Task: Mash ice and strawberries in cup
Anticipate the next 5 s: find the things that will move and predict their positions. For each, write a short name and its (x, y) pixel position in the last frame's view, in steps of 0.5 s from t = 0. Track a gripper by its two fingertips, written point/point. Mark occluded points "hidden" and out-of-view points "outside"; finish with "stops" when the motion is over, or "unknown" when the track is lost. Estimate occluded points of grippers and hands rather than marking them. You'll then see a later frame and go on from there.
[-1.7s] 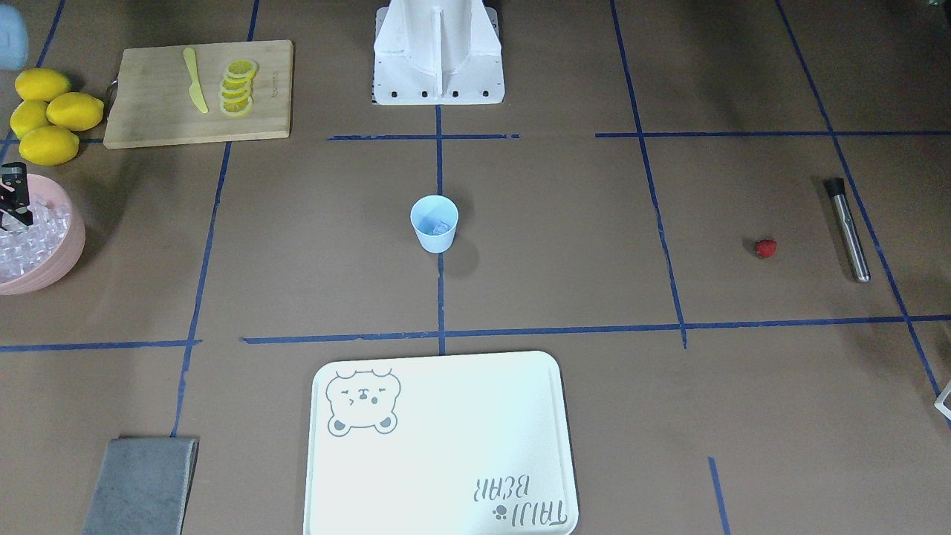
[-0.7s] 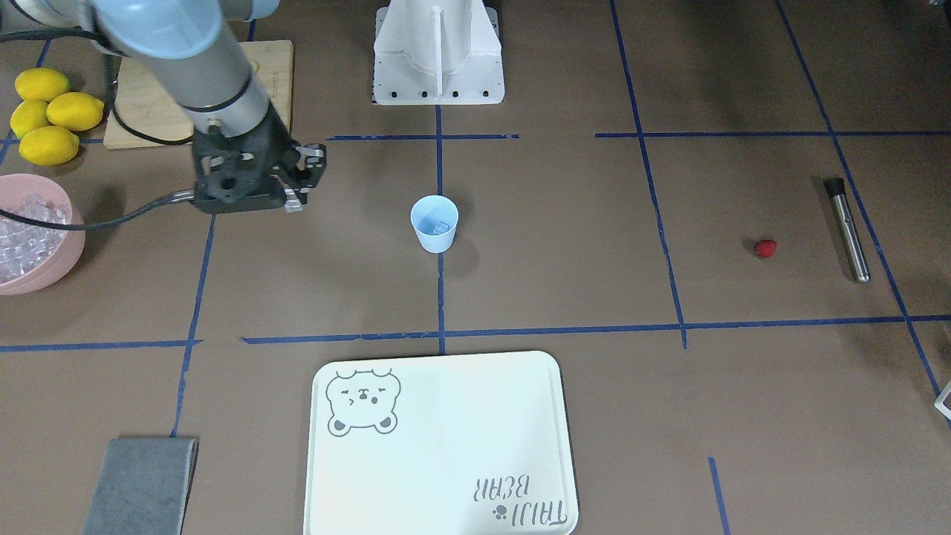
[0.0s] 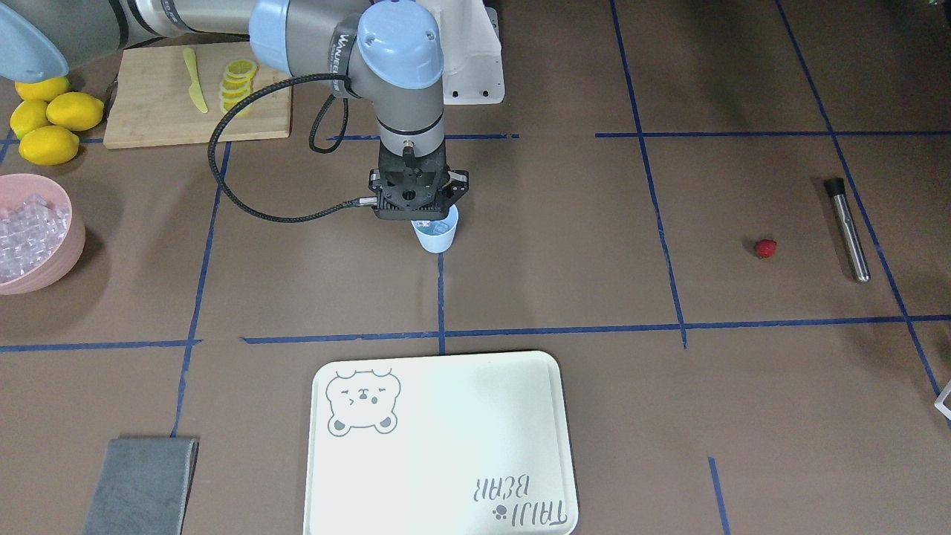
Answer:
robot's left gripper: outside outside outside outside outside outside outside/(916, 165) (895, 186)/(844, 184) (825, 208)/(776, 210) (801, 238)/(755, 241) (795, 254)/(749, 258)
robot's right gripper: (432, 215)/(418, 215) (442, 207)/(429, 207) (443, 208)/(429, 207) (459, 206)/(418, 206) (468, 202)/(412, 202) (469, 201)/(411, 202) (425, 213)/(363, 216) (280, 238)/(210, 250) (64, 254)/outside outside outside

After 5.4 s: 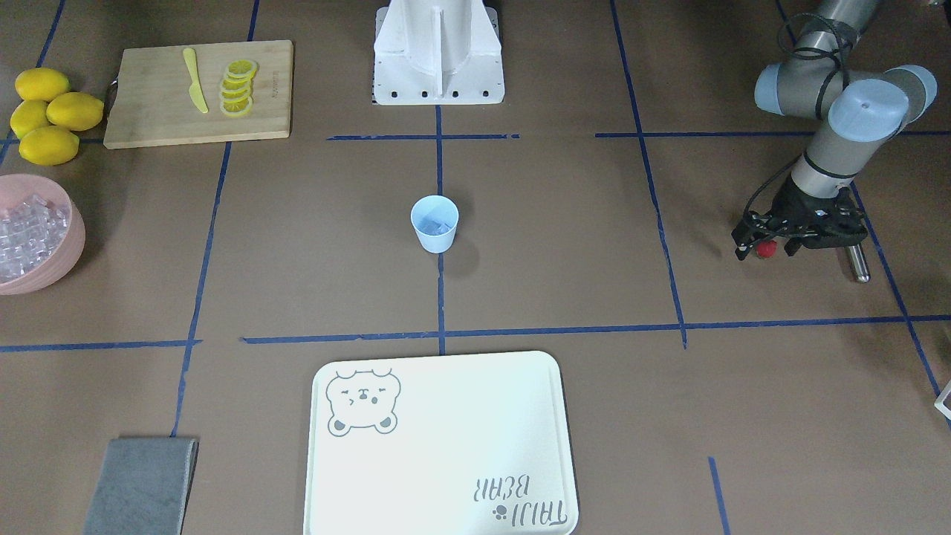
red strawberry: (765, 248) (765, 248) (765, 248) (753, 243) (736, 236) (646, 224) (539, 211) (491, 206) (444, 201) (439, 212) (444, 225)
robot's left gripper: (784, 255)/(738, 259) (778, 255)/(736, 258) (775, 255)/(744, 258) (767, 256)/(751, 257) (748, 243)/(731, 245) (656, 232)/(638, 236) (539, 217)/(521, 221) (477, 200)/(459, 204) (445, 204)/(428, 208) (441, 207)/(423, 210) (449, 205)/(418, 210)

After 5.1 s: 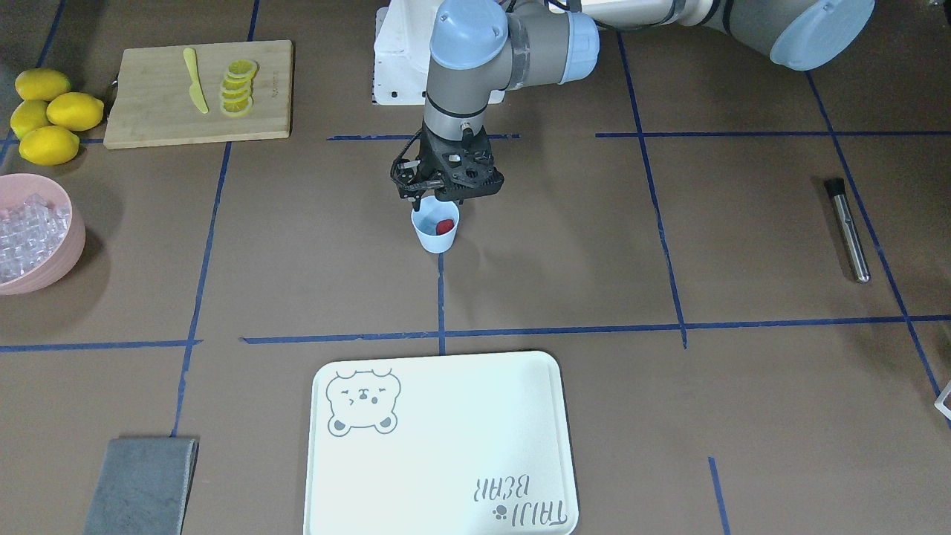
robot's left gripper: (452, 204)/(416, 210) (473, 205)/(420, 213) (566, 210)/(512, 214) (712, 212)/(655, 210) (841, 217)/(783, 214) (871, 243)/(819, 238) (880, 245)/(831, 243) (883, 251)/(835, 249) stops

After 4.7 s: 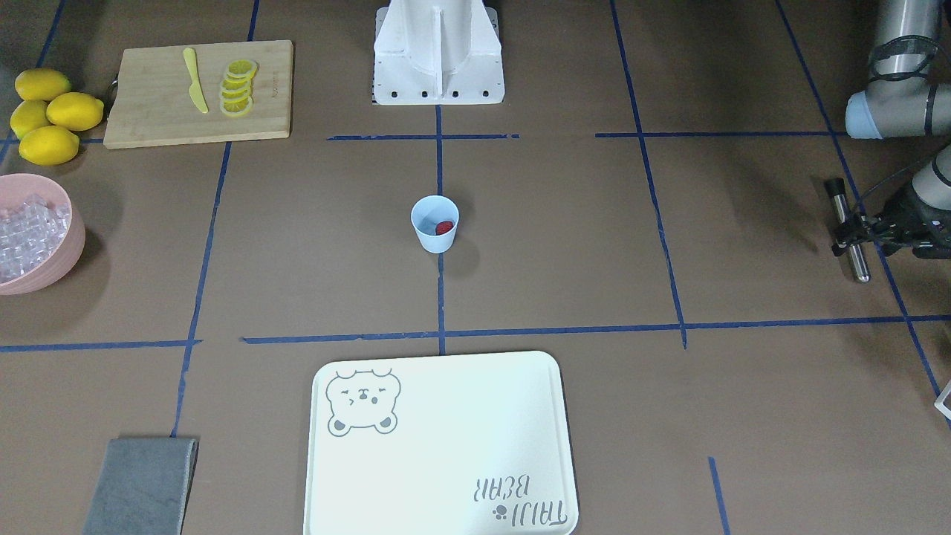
steel muddler with black tip: (847, 229) (847, 229) (847, 229) (847, 229) (848, 229) (849, 229) (850, 229) (845, 229) (839, 230) (832, 230) (711, 206)
robot's left gripper: (880, 255)/(834, 254) (880, 255)/(834, 255) (880, 255)/(834, 255) (879, 254)/(833, 254) (873, 256)/(835, 255) (859, 258)/(844, 257) (858, 258)/(843, 257) (893, 263)/(875, 260) (940, 254)/(918, 251) (871, 248)/(845, 243) (706, 206)/(680, 197)

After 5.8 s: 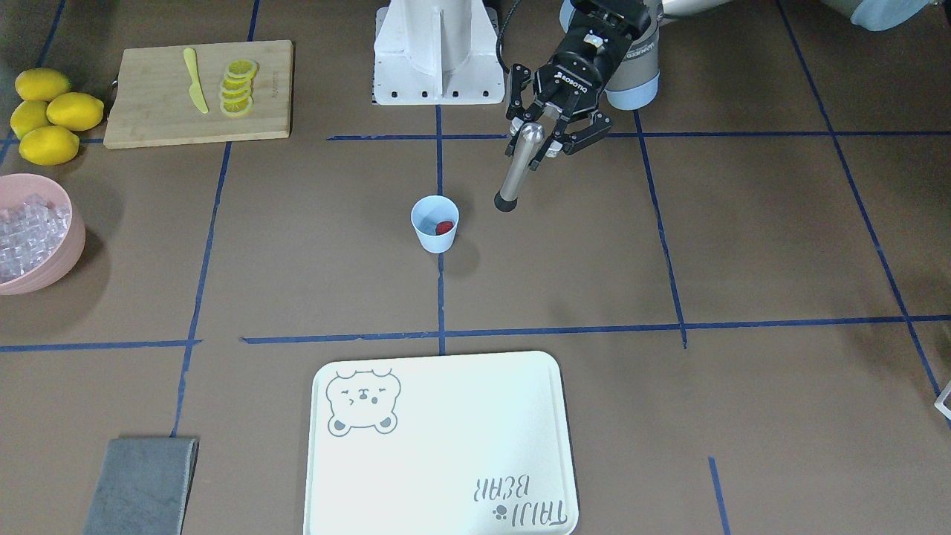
steel muddler with black tip: (517, 168) (468, 178) (454, 186) (445, 193) (438, 198) (438, 200) (437, 201) (441, 184) (449, 148) (513, 168) (590, 200)
robot's left gripper: (530, 169)/(509, 157) (473, 179)/(456, 165) (444, 190)/(428, 176) (445, 203)/(430, 190) (442, 203)/(427, 191) (442, 211)/(427, 198) (441, 211)/(426, 198) (438, 192)/(422, 178) (455, 150)/(436, 135) (492, 162)/(472, 145) (610, 242)/(594, 229)

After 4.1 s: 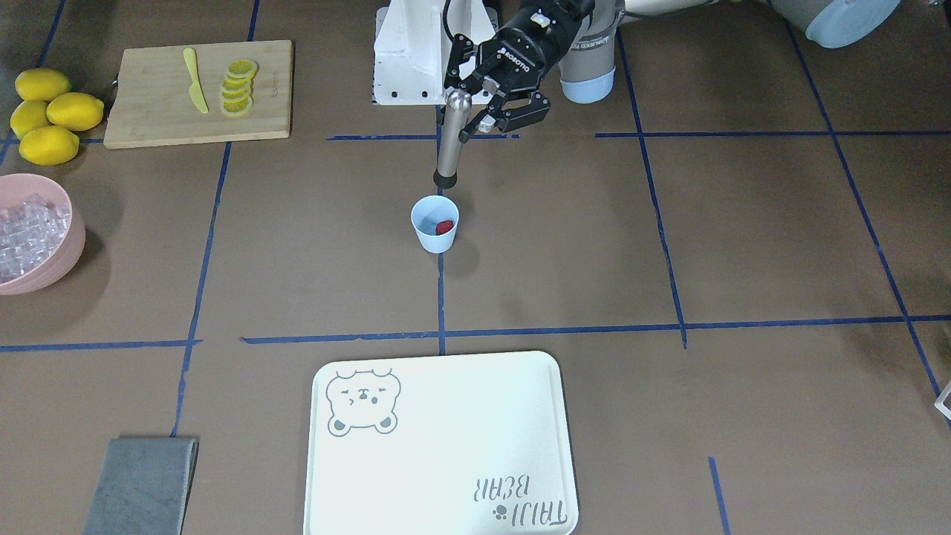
steel muddler with black tip: (450, 141) (527, 173) (604, 206) (689, 214) (762, 202) (791, 207) (820, 211) (832, 209) stops
robot's left gripper: (458, 141)/(438, 125) (510, 178)/(491, 162) (627, 249)/(611, 237) (703, 248)/(691, 243) (783, 234)/(773, 233) (809, 246)/(797, 245) (831, 239)/(818, 238) (851, 237)/(837, 236) (853, 237)/(839, 236) (859, 236)/(838, 235) (881, 233)/(837, 231)

